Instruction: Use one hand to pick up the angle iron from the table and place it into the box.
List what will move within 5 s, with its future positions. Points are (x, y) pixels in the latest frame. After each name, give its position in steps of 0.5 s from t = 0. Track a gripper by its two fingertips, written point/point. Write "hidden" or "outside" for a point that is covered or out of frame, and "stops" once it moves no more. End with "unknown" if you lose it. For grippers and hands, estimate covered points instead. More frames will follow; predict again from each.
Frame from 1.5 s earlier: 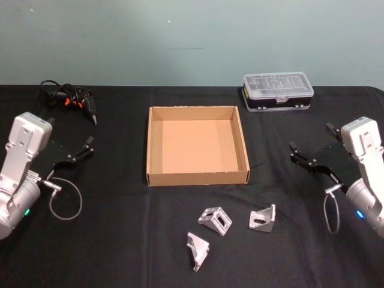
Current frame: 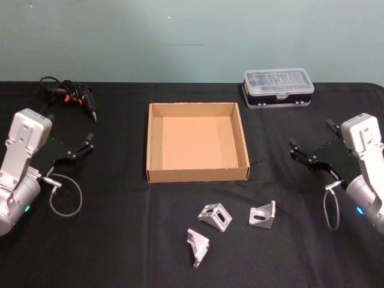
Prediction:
robot's right gripper: (293, 143)/(328, 125) (293, 143)/(328, 125) (301, 144)/(337, 126) (302, 184)/(332, 159) (282, 232)/(299, 198) (271, 230)/(285, 195) (262, 230)/(275, 195) (256, 229)/(269, 195) (257, 225)/(268, 198) (260, 219)/(266, 204) (260, 215)/(266, 200)

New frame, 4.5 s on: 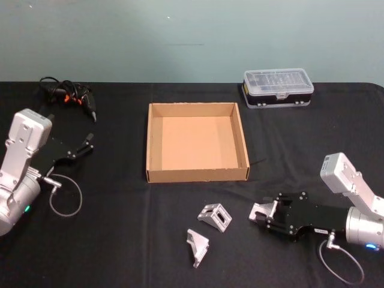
silver angle bracket: (263, 213) (263, 211) (263, 183) (248, 151) (233, 141) (217, 131) (210, 131) (209, 137) stops
robot's right gripper: (260, 219)/(266, 204) (260, 215)/(266, 200) (258, 186)/(266, 171) (244, 152)/(251, 138) (221, 132)/(229, 121) (207, 128)/(216, 118) (204, 131)/(213, 122) (201, 135)/(216, 118) (199, 137)/(219, 116) (206, 142)/(227, 118) (219, 179)/(241, 149)

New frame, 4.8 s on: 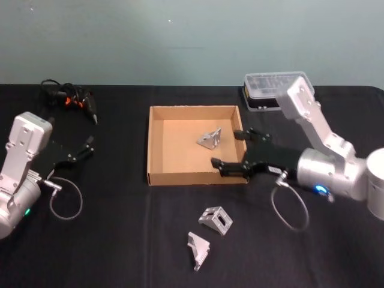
silver angle bracket: (215, 218) (215, 218) (215, 218) (215, 218) (215, 218) (215, 218) (214, 218) (209, 190) (204, 161) (200, 144) (197, 144)
robot's right gripper: (215, 161)/(236, 134) (219, 210)/(241, 179) (219, 231)/(242, 203) (212, 229)/(234, 200) (202, 226)/(224, 197) (201, 226)/(223, 197) (204, 221)/(219, 202) (207, 217)/(217, 204) (201, 170)/(212, 157) (189, 143)/(200, 132) (183, 138)/(194, 128)

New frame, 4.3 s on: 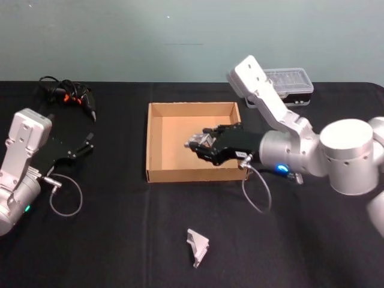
silver angle bracket: (201, 143) (198, 144) (195, 144) (193, 145) (193, 152) stops
robot's right gripper: (194, 147)/(205, 135) (184, 139)/(194, 129) (184, 143)/(194, 133) (184, 145)/(195, 135) (179, 150)/(200, 130) (177, 147)/(199, 124) (190, 169)/(211, 139) (196, 233)/(212, 192) (196, 266)/(205, 219) (194, 268)/(206, 225) (193, 271)/(205, 231)

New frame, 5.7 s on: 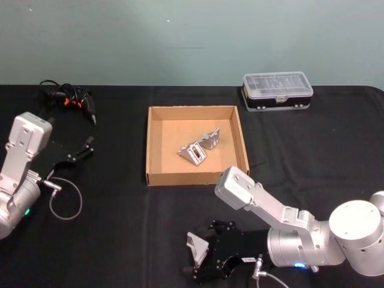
silver angle bracket: (198, 247) (198, 247) (198, 246) (197, 234) (198, 206) (198, 170) (198, 134) (199, 119) (197, 118) (193, 128) (193, 129)
robot's right gripper: (188, 269)/(202, 230) (188, 268)/(201, 231) (190, 260)/(198, 238) (190, 259)/(198, 237) (189, 210)/(198, 189) (192, 152)/(204, 137) (188, 130)/(200, 117) (189, 127)/(201, 116) (187, 127)/(199, 115) (183, 131)/(204, 112) (184, 130)/(206, 109)

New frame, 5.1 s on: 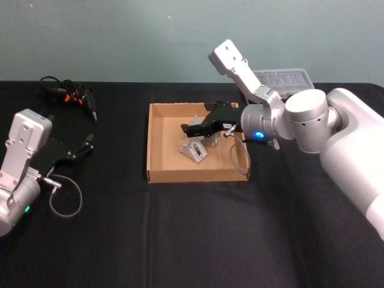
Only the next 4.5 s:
silver angle bracket: (209, 138) (209, 138) (209, 138) (209, 138) (209, 138) (209, 138) (209, 138) (220, 140) (230, 143) (238, 145)
robot's right gripper: (185, 129)/(207, 108) (198, 127)/(223, 104) (211, 144)/(237, 120) (212, 144)/(238, 120) (227, 144)/(255, 121) (285, 143)/(319, 125) (293, 143)/(327, 125) stops

